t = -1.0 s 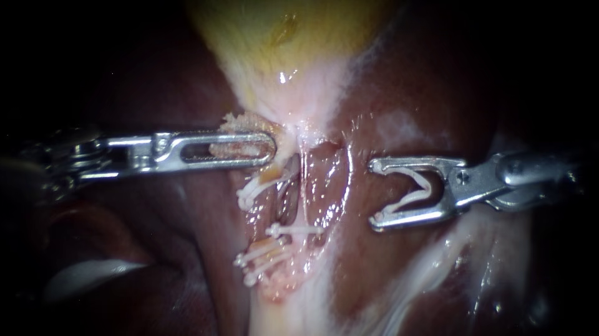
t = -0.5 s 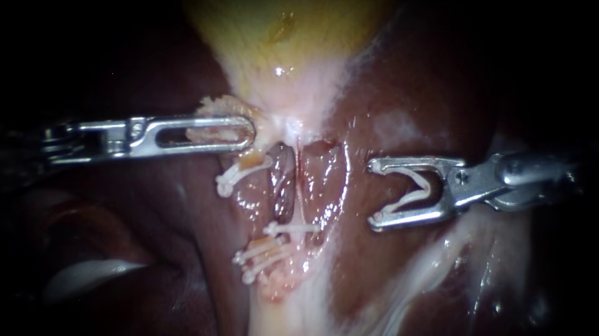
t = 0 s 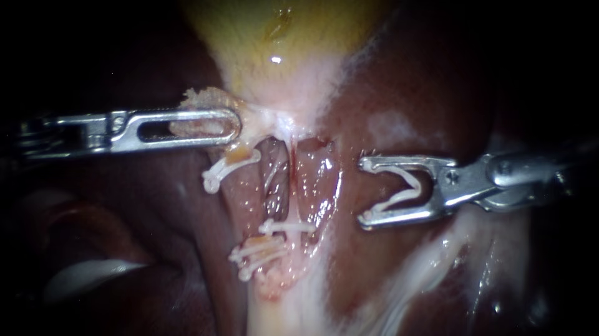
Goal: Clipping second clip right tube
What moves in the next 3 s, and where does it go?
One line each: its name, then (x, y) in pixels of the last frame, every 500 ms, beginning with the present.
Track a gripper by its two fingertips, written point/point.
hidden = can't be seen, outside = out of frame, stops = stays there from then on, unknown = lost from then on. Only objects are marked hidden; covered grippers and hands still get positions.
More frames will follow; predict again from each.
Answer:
white surgical clip: (391, 191) (344, 200) (326, 206) (308, 213) (292, 220) (289, 227) (288, 227)
right gripper: (359, 163)/(359, 221) (318, 178)/(312, 231) (300, 186)/(294, 235) (282, 194)/(276, 240) (266, 202)/(261, 245) (259, 208)/(259, 253) (258, 216)/(258, 243)

